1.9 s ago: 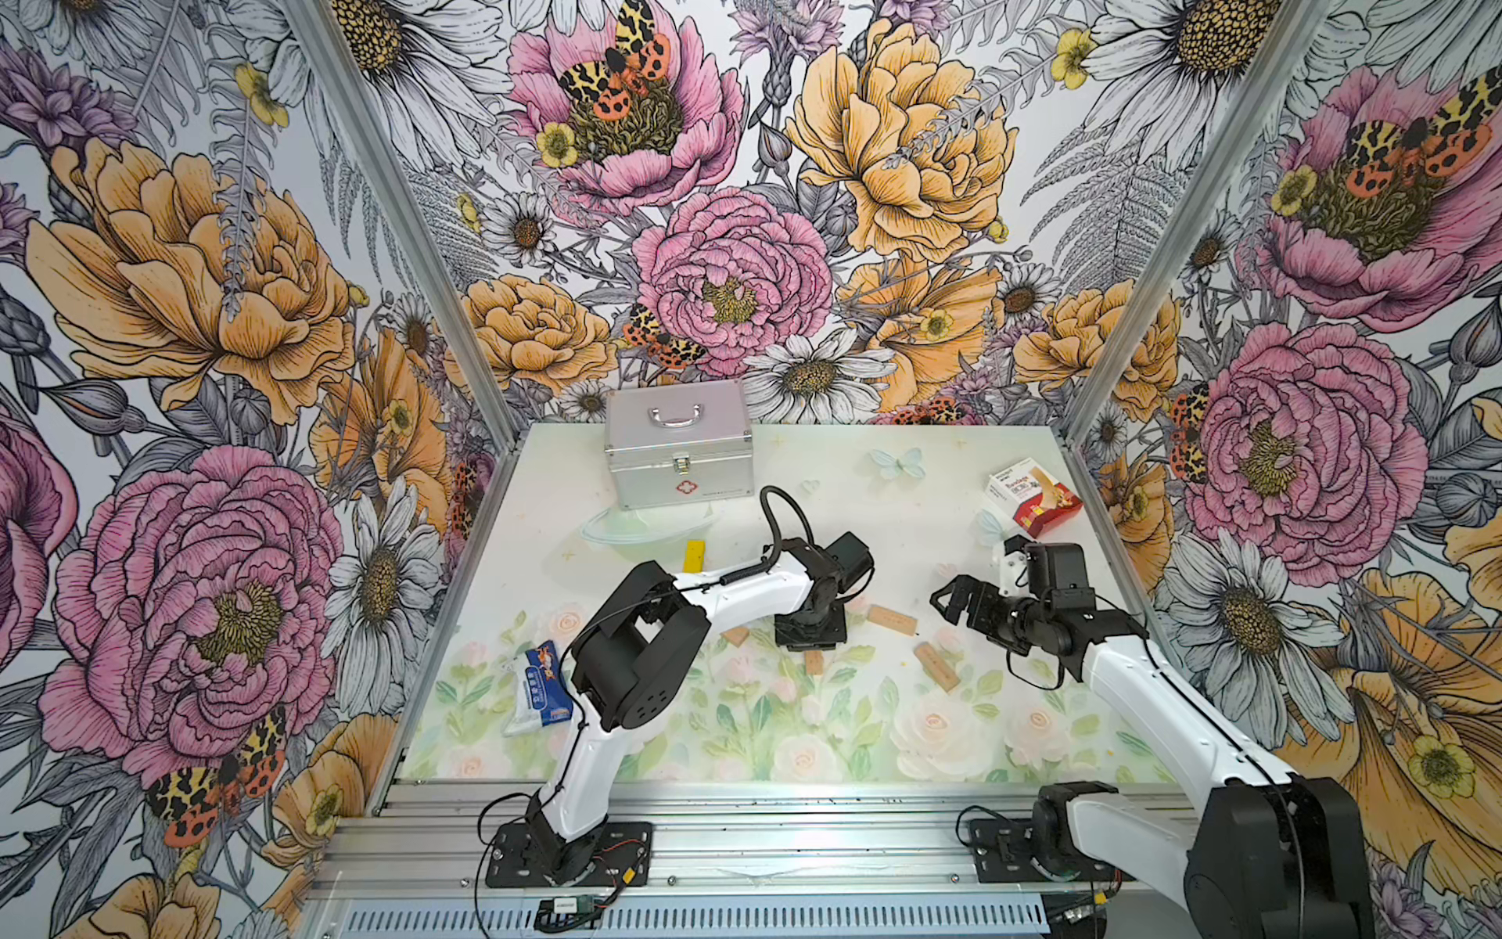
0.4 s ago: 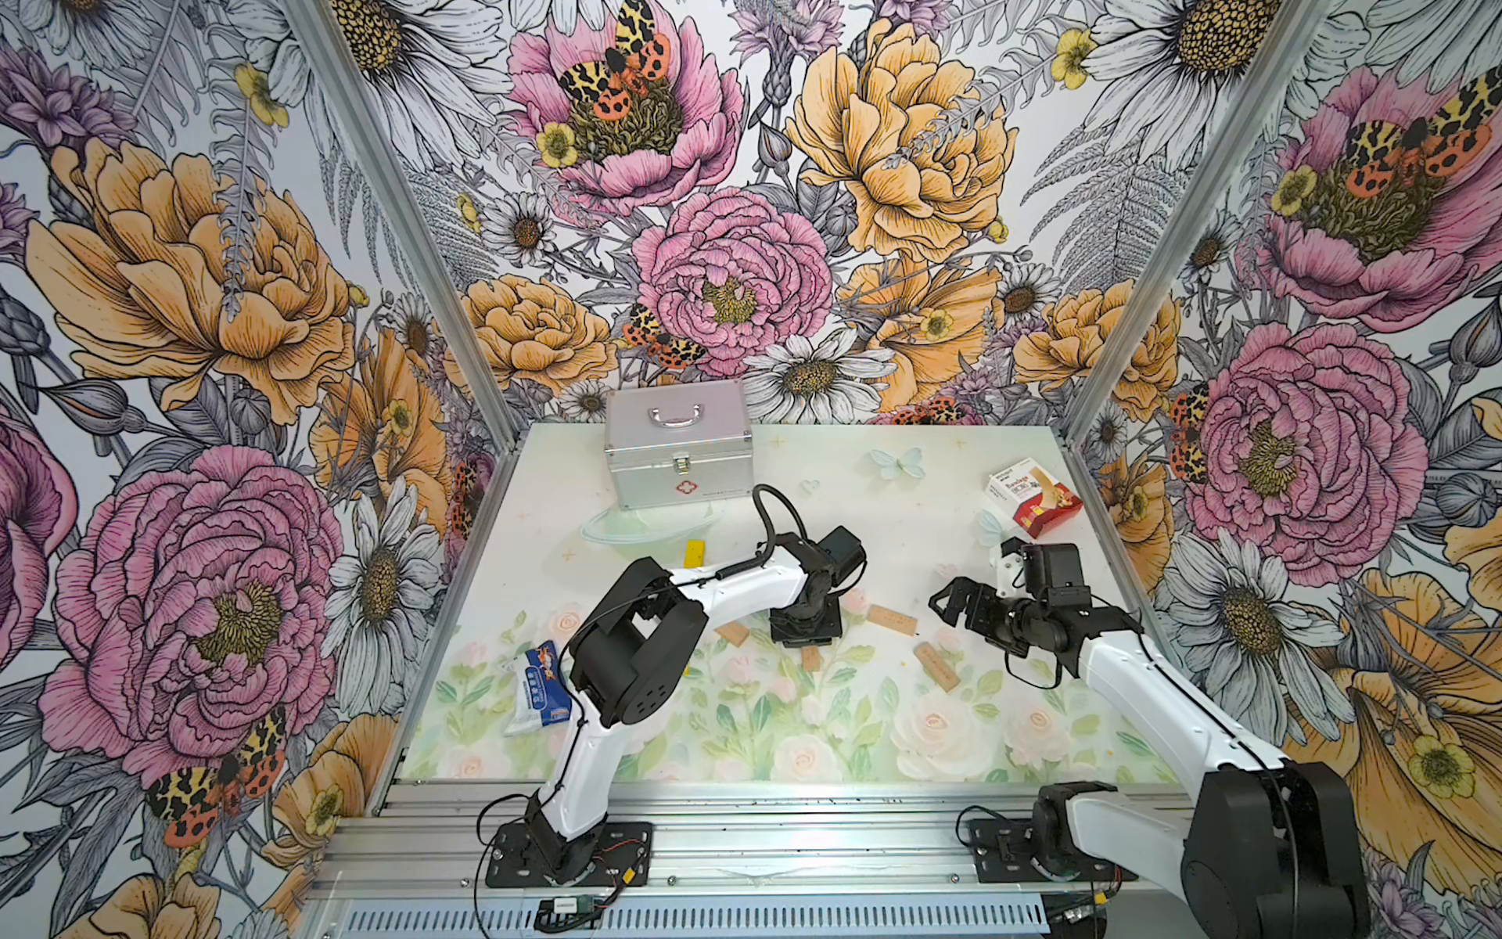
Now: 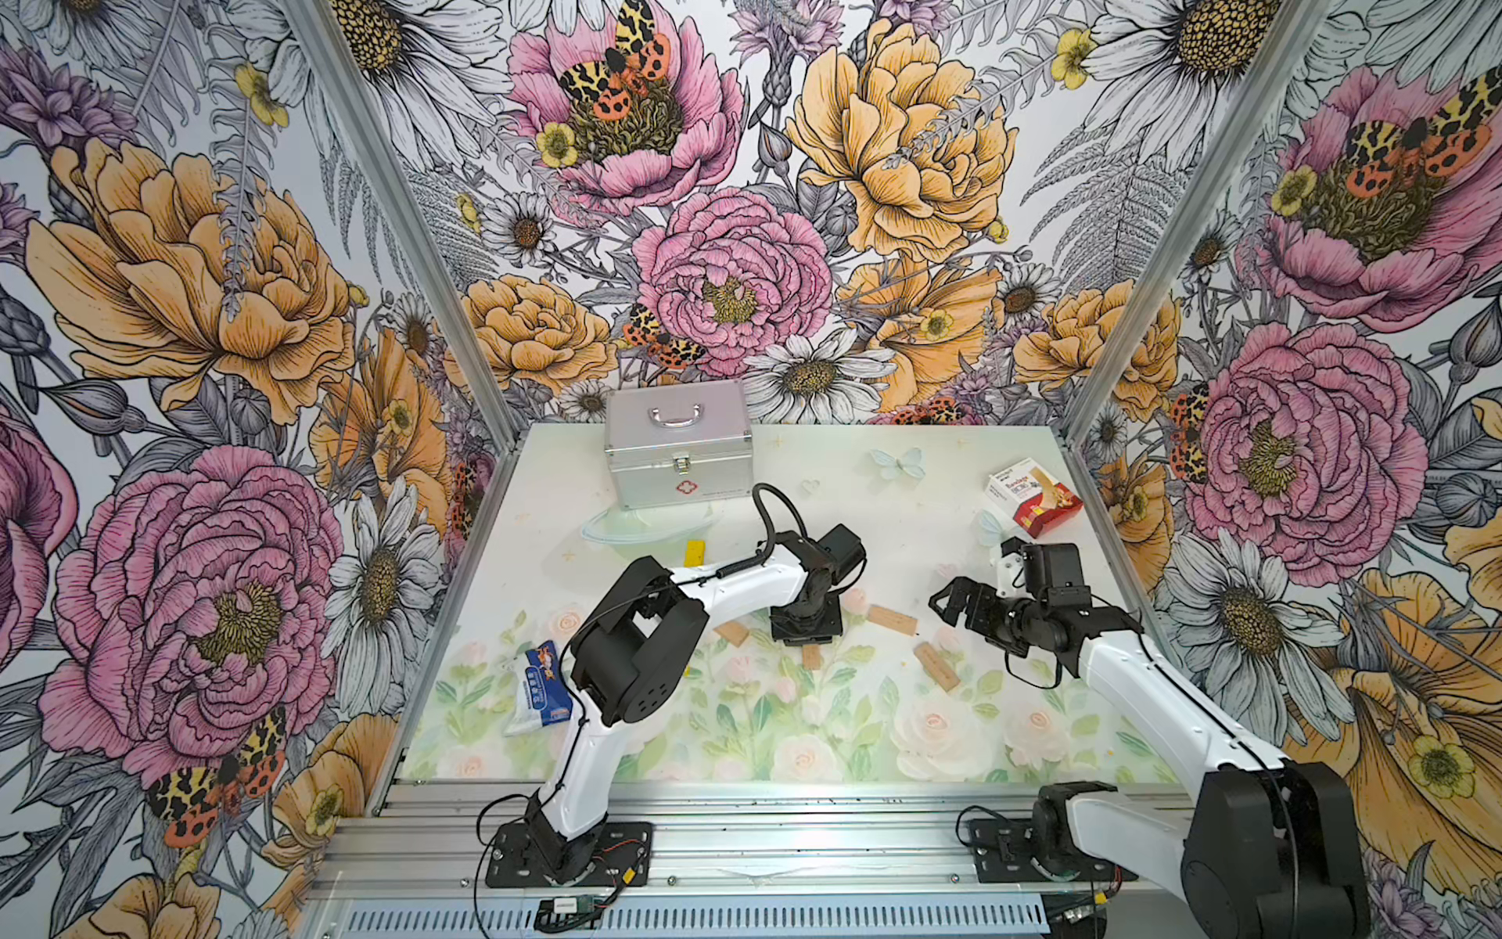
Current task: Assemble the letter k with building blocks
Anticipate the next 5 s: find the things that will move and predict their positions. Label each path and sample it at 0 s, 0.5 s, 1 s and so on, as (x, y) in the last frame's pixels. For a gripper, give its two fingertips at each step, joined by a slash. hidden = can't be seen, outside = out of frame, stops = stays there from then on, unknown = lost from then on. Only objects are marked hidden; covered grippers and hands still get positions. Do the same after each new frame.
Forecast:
left gripper: (796, 643)/(821, 641) (796, 641)/(821, 639) (795, 641)/(823, 639) (793, 641)/(826, 639) (787, 628)/(828, 625) (793, 607)/(835, 605) (799, 609)/(838, 607) (790, 603)/(830, 600) (783, 610)/(825, 607) (785, 635)/(827, 632) (799, 656)/(841, 653)
right gripper: (927, 601)/(948, 624) (927, 601)/(948, 624) (927, 601)/(948, 624) (927, 601)/(948, 624) (927, 601)/(948, 624) (927, 603)/(948, 627) (927, 603)/(948, 627) (927, 603)/(948, 627) (922, 611)/(944, 635) (913, 624)/(938, 649) (905, 633)/(933, 658)

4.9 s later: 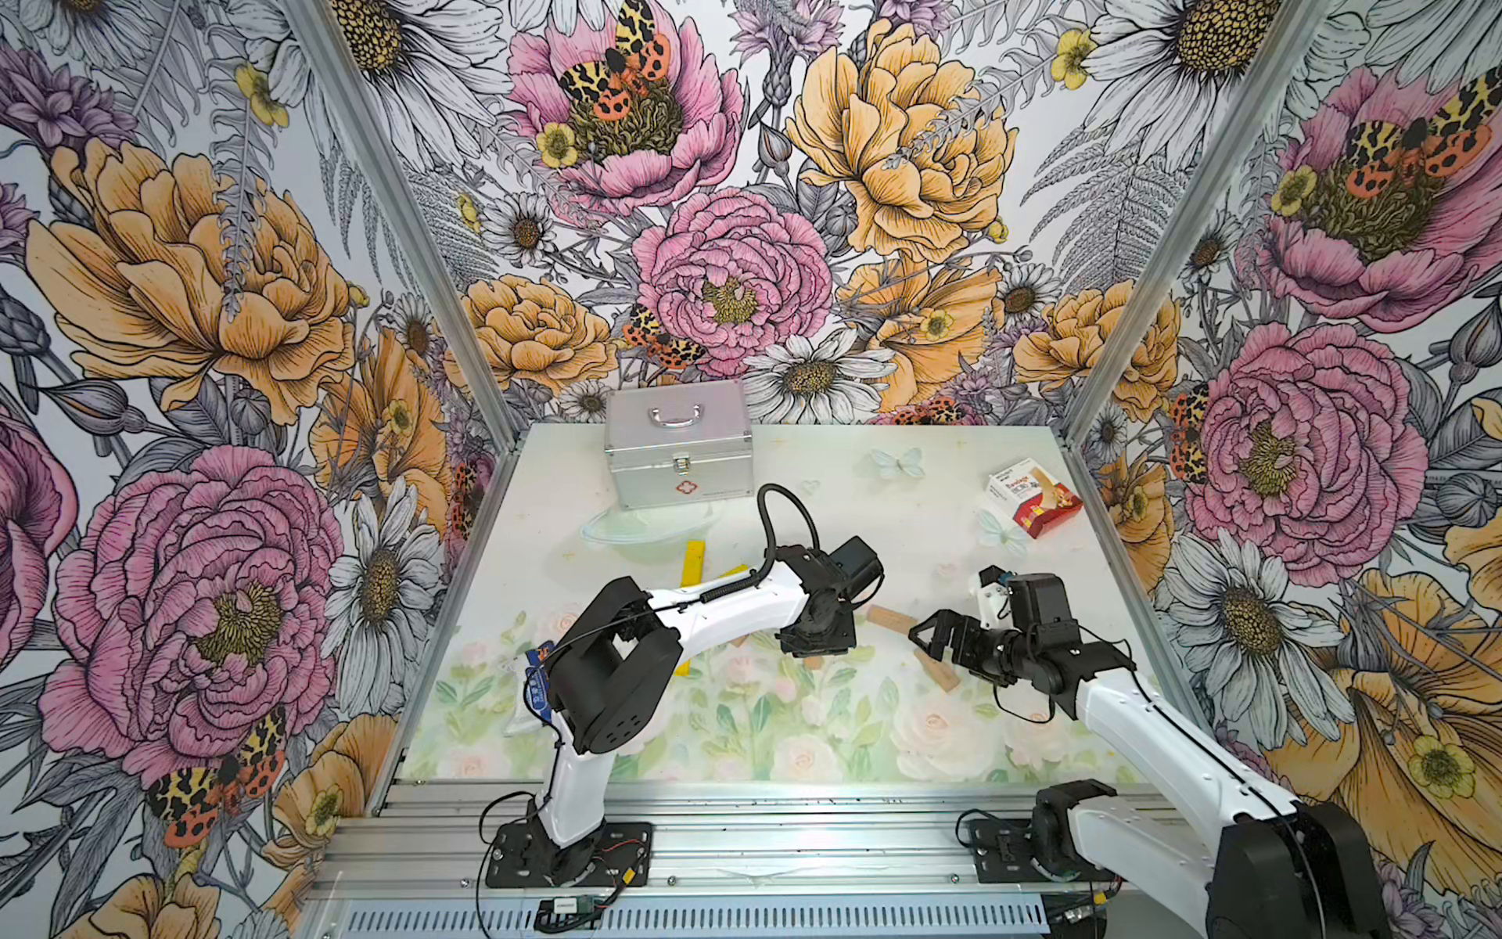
left gripper: (798, 655)/(840, 653) (802, 662)/(844, 657) (799, 662)/(839, 657) (795, 662)/(833, 658) (793, 662)/(830, 660) (793, 662)/(829, 659) (791, 660)/(829, 658) (789, 644)/(829, 644) (786, 626)/(829, 628) (789, 608)/(830, 616) (818, 606)/(848, 617)
right gripper: (906, 631)/(934, 657) (901, 642)/(929, 665) (899, 646)/(927, 669) (899, 646)/(927, 669) (899, 646)/(927, 669) (898, 645)/(927, 668) (897, 644)/(925, 665) (897, 631)/(925, 653) (897, 616)/(925, 638) (902, 599)/(930, 623) (929, 583)/(955, 608)

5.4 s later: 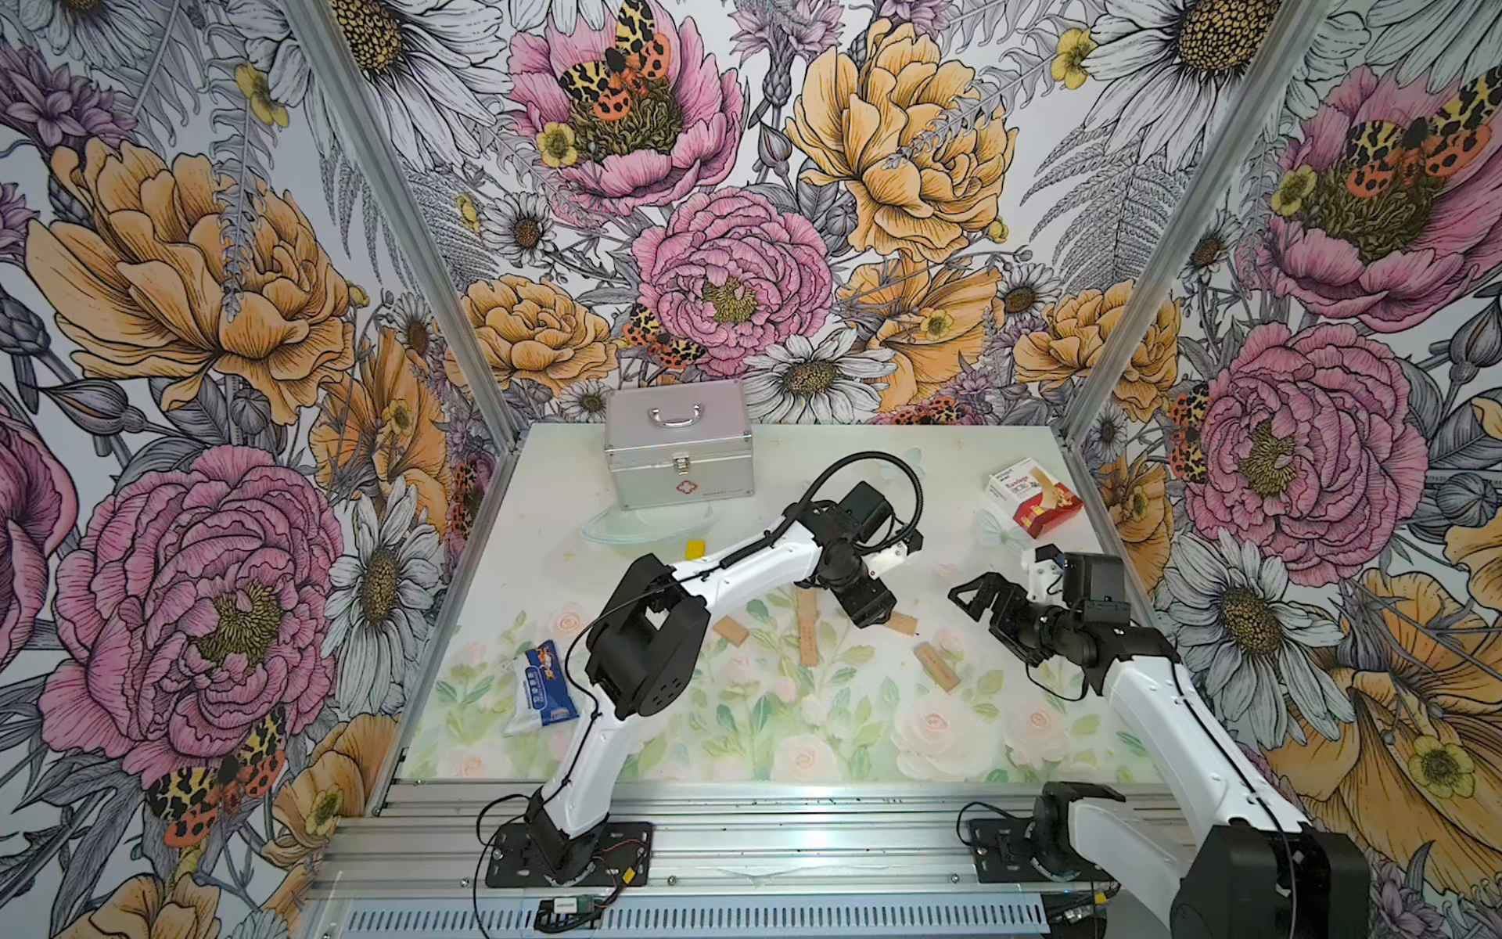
wooden block: (892, 620) (892, 620) (892, 620) (892, 620) (889, 617) (881, 609) (875, 603) stops
left gripper: (859, 627)/(887, 617) (867, 629)/(893, 619) (871, 634)/(897, 622) (878, 634)/(897, 620) (875, 629)/(894, 615) (859, 610)/(882, 596) stops

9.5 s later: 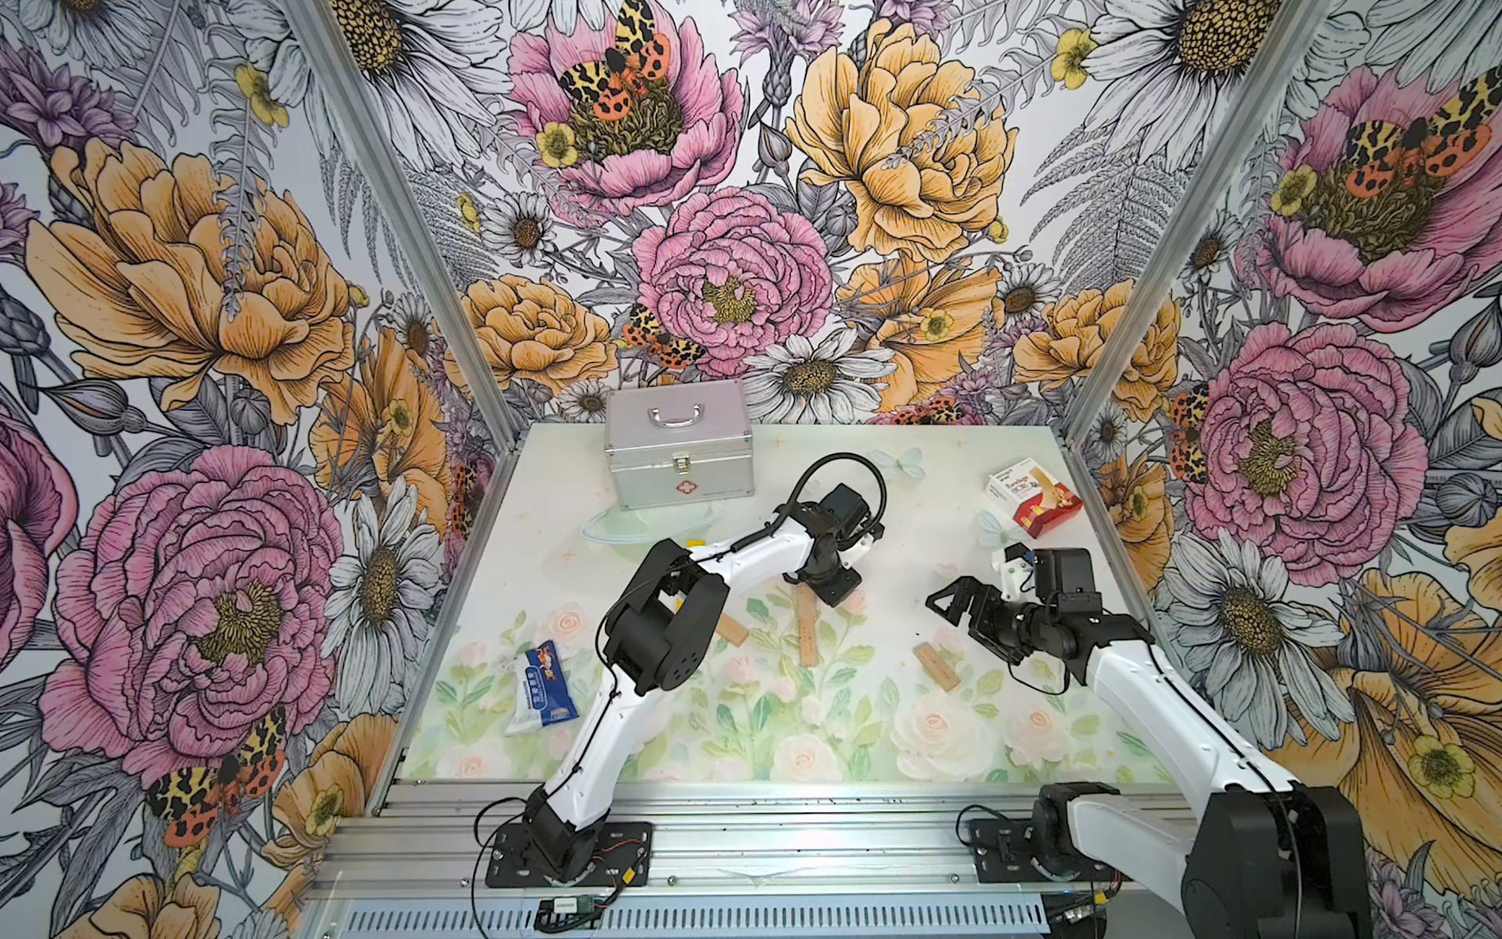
left gripper: (833, 603)/(854, 585) (833, 603)/(854, 585) (833, 603)/(854, 585) (832, 603)/(854, 585) (829, 603)/(852, 585) (829, 603)/(852, 585) (829, 603)/(852, 585) (828, 596)/(853, 577) (827, 585)/(855, 564) (823, 584)/(851, 564) (809, 622)/(825, 606)
right gripper: (925, 601)/(953, 624) (925, 601)/(953, 624) (923, 601)/(951, 624) (922, 601)/(950, 624) (920, 601)/(948, 624) (920, 601)/(948, 624) (920, 601)/(948, 624) (919, 597)/(947, 621) (917, 590)/(945, 615) (913, 593)/(941, 616) (905, 631)/(930, 644)

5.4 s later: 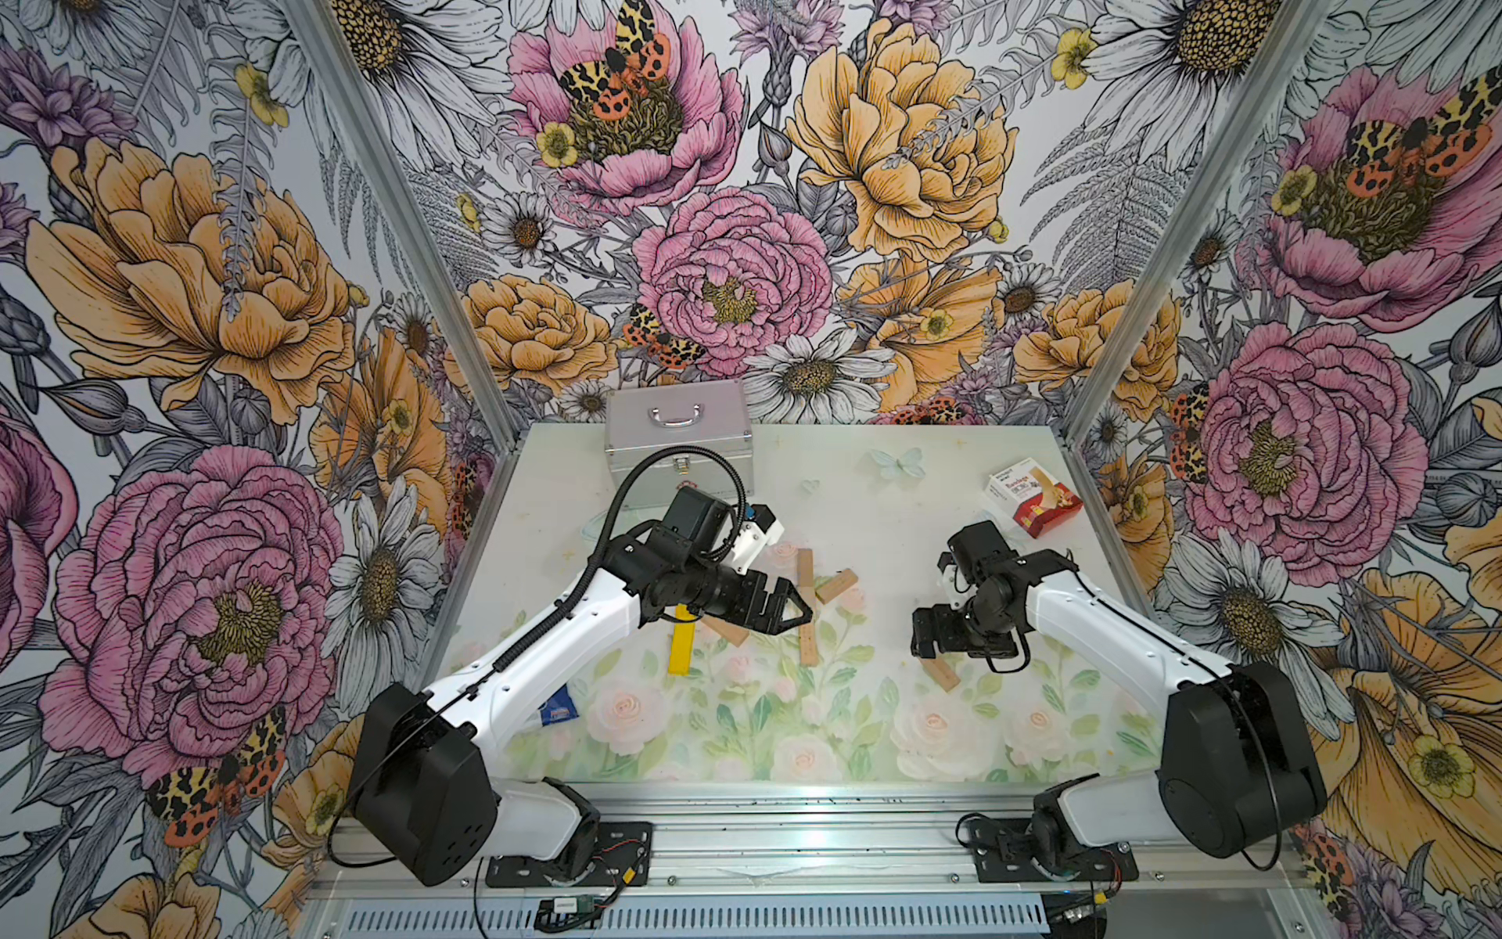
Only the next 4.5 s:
wooden block: (936, 667) (936, 667) (936, 667) (936, 667) (936, 667) (935, 667) (932, 667) (929, 661) (925, 655) (904, 641)
left gripper: (796, 629)/(812, 615) (791, 622)/(807, 608) (794, 615)/(811, 601) (796, 611)/(812, 597) (796, 610)/(812, 596) (796, 610)/(812, 596) (796, 610)/(812, 596) (796, 610)/(812, 596) (796, 610)/(812, 596) (786, 594)/(803, 582)

